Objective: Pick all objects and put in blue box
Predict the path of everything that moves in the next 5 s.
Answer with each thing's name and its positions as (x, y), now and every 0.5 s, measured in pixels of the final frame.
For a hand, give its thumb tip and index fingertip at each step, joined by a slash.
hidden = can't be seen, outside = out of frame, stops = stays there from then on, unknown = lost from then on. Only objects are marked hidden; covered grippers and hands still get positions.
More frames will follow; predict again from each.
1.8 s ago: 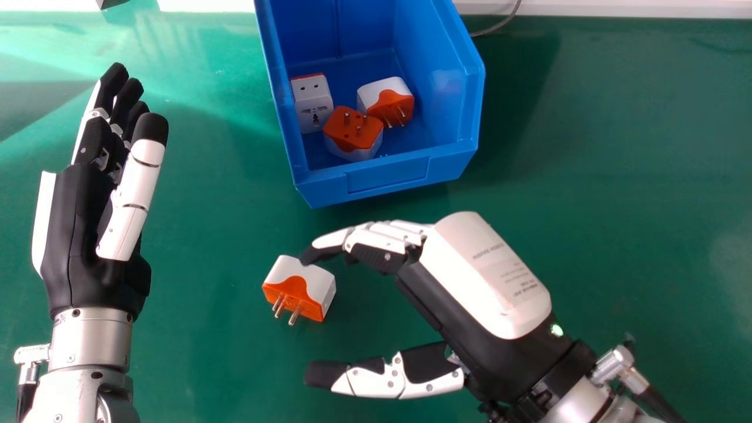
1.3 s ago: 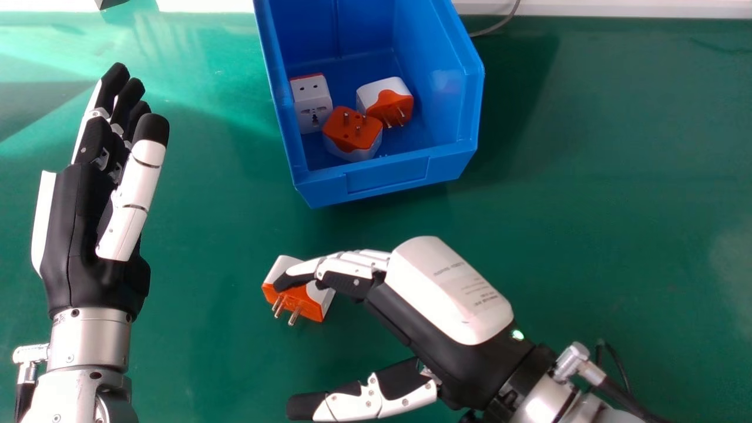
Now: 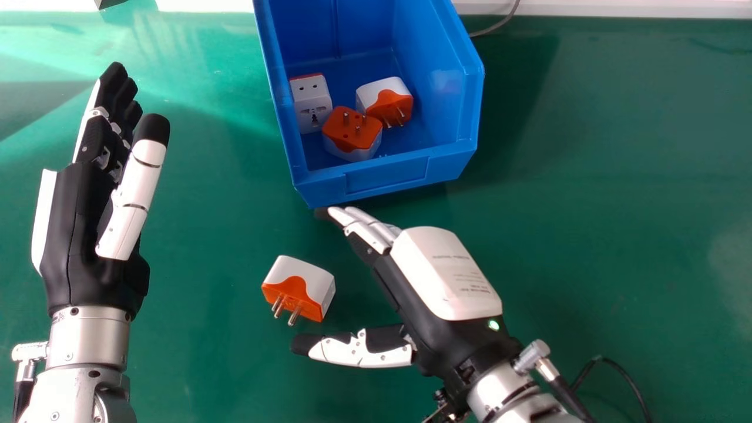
left robot hand: (155, 119)/(116, 67) (157, 114)/(118, 61) (157, 110)/(118, 58) (155, 110)/(118, 58) (154, 109)/(117, 58) (154, 109)/(116, 58) (154, 106)/(116, 55) (153, 104)/(114, 52) (151, 100)/(116, 48) stops
right robot hand: (295, 344)/(318, 213) (290, 349)/(306, 233) (288, 347)/(299, 244) (290, 335)/(299, 241) (293, 323)/(300, 237) (292, 321)/(296, 238) (290, 318)/(292, 238) (292, 315)/(291, 239) (300, 312)/(288, 248) (305, 317)/(288, 257) (313, 331)/(297, 269)

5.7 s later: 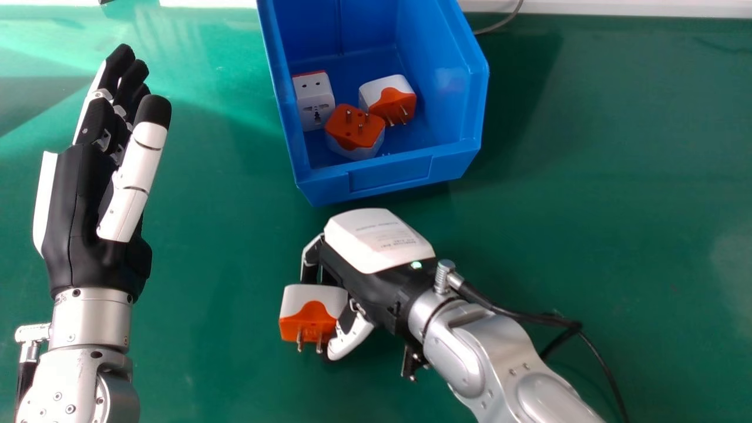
white and orange plug adapter: (313, 315) (321, 307) (344, 275) (356, 226) (345, 156) (348, 93) (365, 66) (361, 67) (358, 69) (355, 71) (344, 120)
left robot hand: (156, 101)/(123, 49) (155, 101)/(121, 51) (154, 105)/(118, 55) (159, 106)/(124, 57) (163, 107)/(129, 60) (163, 109)/(128, 62) (157, 109)/(127, 61) (159, 113)/(128, 65) (161, 116)/(129, 68) (166, 119)/(131, 71) (172, 121)/(127, 72)
right robot hand: (324, 351)/(309, 286) (331, 348)/(313, 275) (350, 321)/(337, 238) (361, 272)/(356, 184) (348, 206)/(348, 114) (347, 140)/(353, 51) (369, 107)/(372, 28) (368, 105)/(369, 32) (367, 103)/(365, 35) (366, 103)/(363, 37) (366, 113)/(355, 47)

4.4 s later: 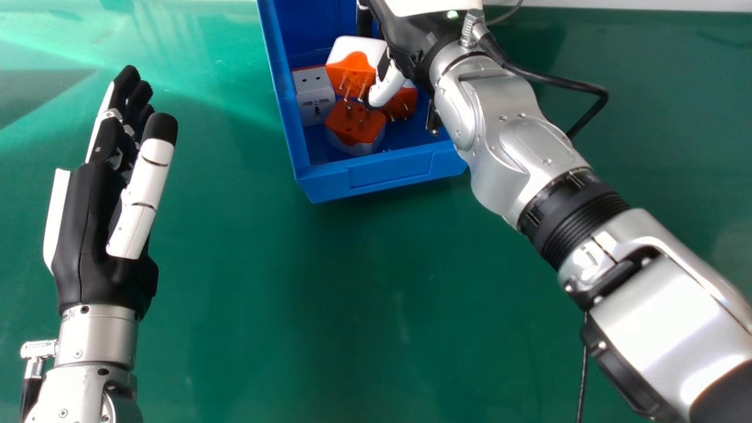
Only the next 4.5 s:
white and orange plug adapter: (357, 68) (347, 105) (339, 150) stops
white and orange plug adapter: (354, 133) (361, 129) (372, 123) stops
white and orange plug adapter: (385, 102) (385, 102) hidden hidden (396, 90) stops
left robot hand: (163, 119)/(130, 71) (172, 121)/(129, 72) (173, 121)/(125, 71) (172, 119)/(125, 70) (172, 117)/(124, 68) (175, 114)/(126, 66) (171, 116)/(122, 69) (174, 122)/(127, 74) (170, 137)/(118, 88) (166, 159)/(114, 112)
right robot hand: (368, 101)/(364, 35) (365, 111)/(357, 45) (368, 116)/(352, 53) (364, 109)/(348, 41) (356, 99)/(341, 23) (350, 91)/(337, 25) (370, 147)/(361, 78) (382, 218)/(388, 137) (431, 221)/(470, 130) (517, 197)/(550, 134)

